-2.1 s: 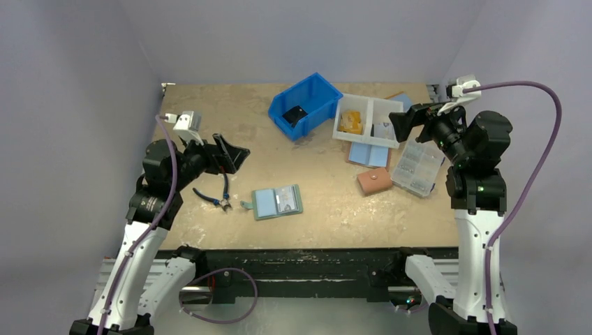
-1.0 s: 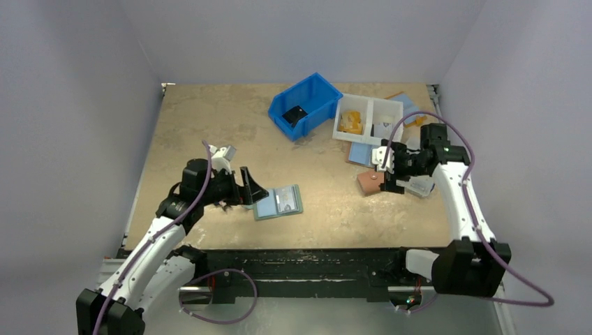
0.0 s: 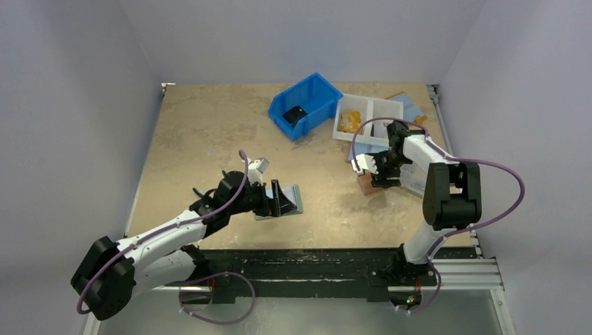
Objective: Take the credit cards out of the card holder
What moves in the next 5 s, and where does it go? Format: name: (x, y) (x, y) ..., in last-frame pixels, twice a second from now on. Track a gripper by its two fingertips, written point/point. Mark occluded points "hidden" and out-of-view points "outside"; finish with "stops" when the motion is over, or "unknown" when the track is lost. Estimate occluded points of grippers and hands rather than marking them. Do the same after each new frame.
brown leather card holder: (374, 182) (338, 192) (277, 194) (281, 197) (284, 196) (288, 196) (288, 196) (291, 195) (299, 204) stops
green card holder with blue sleeves: (277, 202) (277, 202) (234, 197) (230, 199) stops
blue-handled pliers: (216, 194) (216, 194) (197, 191) stops
robot's left gripper: (279, 205)/(295, 207) (272, 206)/(289, 205) (247, 206)/(267, 199) (256, 216)/(272, 204) (265, 218)/(279, 203) (272, 207)/(286, 192) (274, 199)/(280, 191) (280, 194)/(282, 192) (288, 200)/(290, 199) stops
robot's right gripper: (384, 187)/(379, 170) (352, 197)/(348, 182) (285, 202)/(287, 189) (289, 212)/(295, 194) (301, 214)/(306, 193) (305, 209)/(308, 188) (308, 206)/(312, 185) (309, 210)/(311, 187) (297, 211)/(299, 199) (297, 205)/(299, 196) (297, 197)/(297, 196)

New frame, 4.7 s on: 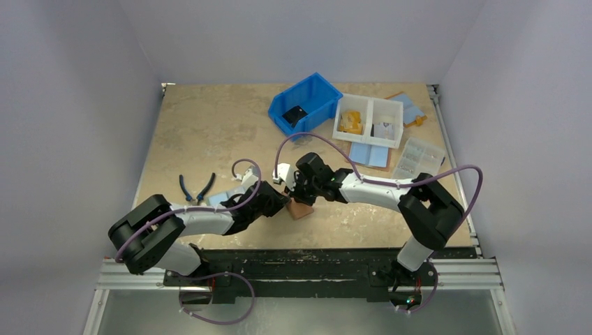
brown leather card holder: (298, 204) (301, 199) (307, 199) (310, 201) (311, 201) (303, 196) (304, 195) (304, 195) (304, 195) (304, 195) hidden
robot's left gripper: (287, 202)/(289, 200) (283, 201)/(285, 200) (281, 204)/(289, 199) (292, 203)/(301, 197) (299, 197)/(300, 197) (288, 194)/(289, 193) (275, 188)/(287, 185) (277, 198)/(294, 196) (283, 194)/(303, 192) (284, 199)/(309, 201) (287, 199)/(312, 198)
robot's right gripper: (297, 198)/(298, 197) (304, 189)/(304, 189) (311, 186)/(311, 186) (307, 194)/(307, 194) (308, 194)/(308, 194) (321, 181)/(321, 181) (319, 188)/(326, 179) (325, 183)/(327, 182) stops

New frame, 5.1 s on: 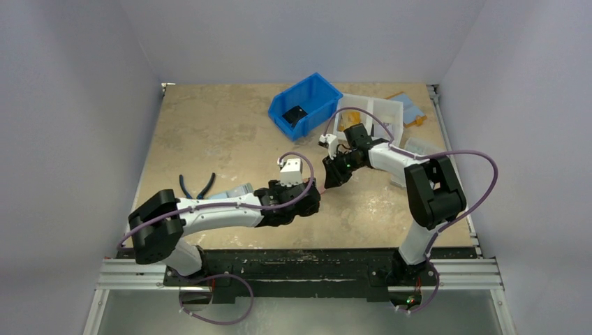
brown leather card holder: hidden hidden hidden hidden (295, 203) (294, 205) (292, 205) (285, 207) (280, 210) stops
robot's left gripper: (288, 200)/(313, 199) (300, 199)/(324, 198) (309, 198)/(315, 198) (300, 201)/(303, 201) (288, 205)/(290, 204) (282, 210)/(284, 210) (280, 210)/(282, 210) (271, 214)/(277, 213) (258, 221)/(271, 219) (253, 217)/(271, 213) (257, 208)/(275, 205)
robot's right gripper: (325, 186)/(328, 184) (327, 185)/(330, 183) (328, 185)/(330, 183) (326, 187)/(328, 185) (320, 192)/(323, 185) (311, 198)/(316, 190) (311, 203)/(313, 200) (313, 198)/(313, 198) (317, 194)/(317, 194) (317, 198)/(318, 193) (313, 195)/(313, 191)

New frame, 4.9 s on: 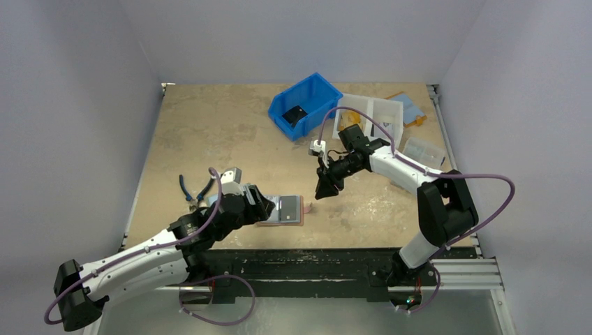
robot's left gripper: (255, 207)/(273, 204) (257, 210)/(276, 207) (255, 214)/(274, 210) (264, 216)/(279, 212) (279, 212)/(291, 210) (272, 210)/(277, 208) (257, 201)/(270, 198) (282, 202)/(296, 202) (280, 204)/(295, 204) (279, 204)/(294, 205) (276, 206)/(278, 206)
robot's right gripper: (315, 197)/(316, 191) (304, 197)/(304, 196) (294, 212)/(294, 211) (295, 210)/(296, 209) (298, 206)/(300, 204) (296, 209)/(298, 205) (299, 203)/(301, 199) (305, 197)/(306, 194) stops

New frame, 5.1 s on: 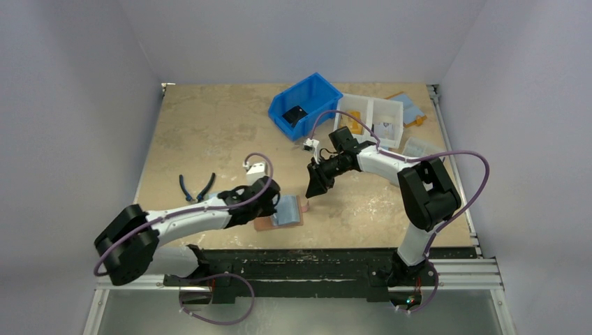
robot's left gripper: (270, 205)/(272, 205) (241, 201)/(259, 194) (268, 187)/(286, 186) (278, 202)/(298, 203) (274, 209)/(294, 211) (279, 209)/(287, 209) (270, 212)/(276, 211) (261, 212)/(267, 211) (251, 199)/(260, 197) (271, 209)/(286, 209) (273, 208)/(291, 209)

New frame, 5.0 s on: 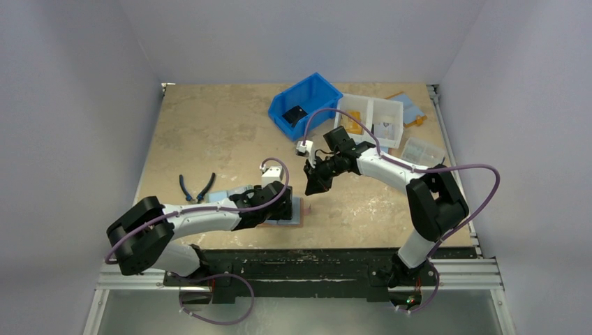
robot's left gripper: (273, 208)/(291, 209) (278, 207)/(282, 207) (258, 210)/(266, 209) (253, 199)/(271, 197) (271, 211)/(288, 211) (278, 211)/(286, 211) (285, 211)/(293, 211) (272, 196)/(288, 199) (277, 196)/(292, 200) (278, 191)/(302, 195) (277, 201)/(298, 204)
robot's right gripper: (305, 194)/(306, 193) (305, 194)/(306, 193) (306, 194)/(307, 193) (306, 194)/(307, 193) (306, 194)/(307, 193) (306, 196)/(306, 195) (310, 203)/(310, 202) (317, 207)/(317, 205) (317, 201)/(316, 199) (314, 190)/(315, 184) (315, 189)/(317, 172)

